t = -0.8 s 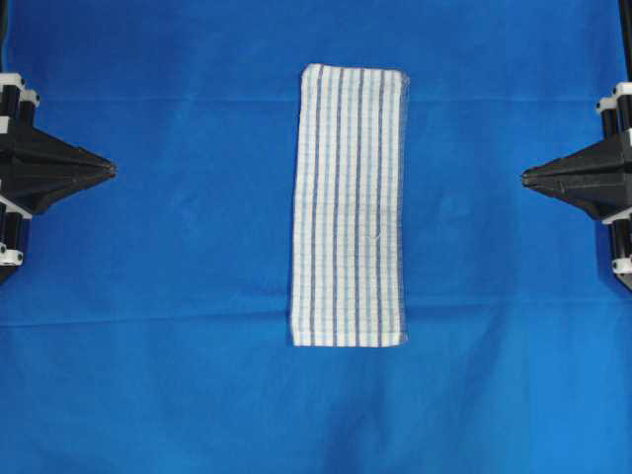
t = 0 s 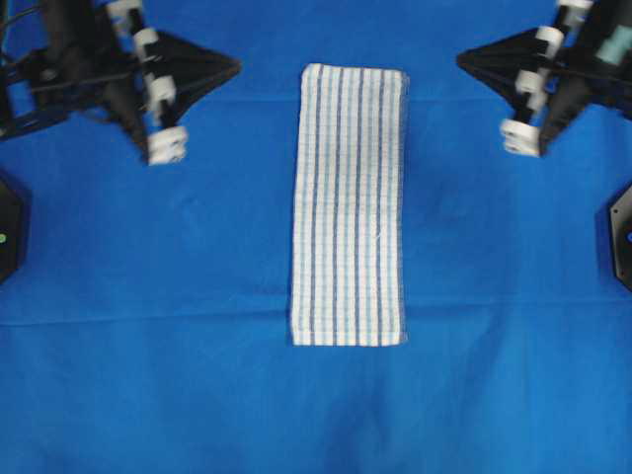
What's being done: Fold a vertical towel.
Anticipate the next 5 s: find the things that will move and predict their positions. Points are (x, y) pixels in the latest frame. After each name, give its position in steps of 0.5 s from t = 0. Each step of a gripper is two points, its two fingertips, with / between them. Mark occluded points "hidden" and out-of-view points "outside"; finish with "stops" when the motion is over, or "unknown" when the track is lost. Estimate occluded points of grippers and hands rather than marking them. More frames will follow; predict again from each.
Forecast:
blue and white striped towel: (350, 207) (350, 207) (350, 207) (350, 204) (351, 187) (352, 169) (353, 163) (353, 178) (352, 217) (352, 229) (352, 229)
robot's left gripper: (234, 66)/(237, 75) (286, 32)/(312, 82) (304, 54)/(327, 97) (312, 72)/(318, 84) (314, 74)/(319, 82) (316, 35)/(320, 42) (312, 26)/(317, 35) (309, 73)/(313, 83) (302, 179)/(302, 190) (306, 253)/(305, 264) (305, 257)/(304, 268)
robot's right gripper: (454, 74)/(463, 55) (398, 79)/(424, 35) (389, 95)/(414, 54) (395, 84)/(405, 67) (394, 83)/(404, 66) (393, 44)/(404, 26) (397, 29)/(409, 11) (415, 68)/(425, 47) (412, 179)/(416, 156) (408, 262)/(410, 240) (401, 272)/(402, 250)

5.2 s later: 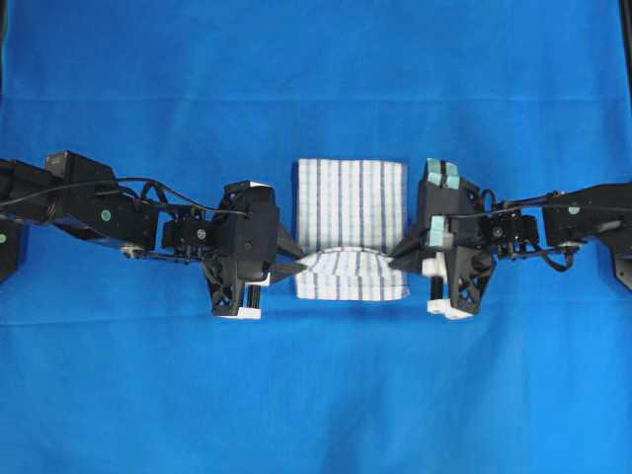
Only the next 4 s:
robot's left gripper: (307, 253)/(305, 272) (307, 272)/(301, 310) (286, 259)/(276, 304) (209, 210)/(200, 259) (100, 189)/(92, 237) (85, 183)/(79, 228) stops
robot's right gripper: (393, 277)/(395, 249) (397, 313)/(396, 257) (425, 301)/(416, 235) (501, 244)/(494, 170) (552, 206)/(554, 141) (542, 210)/(545, 149) stops

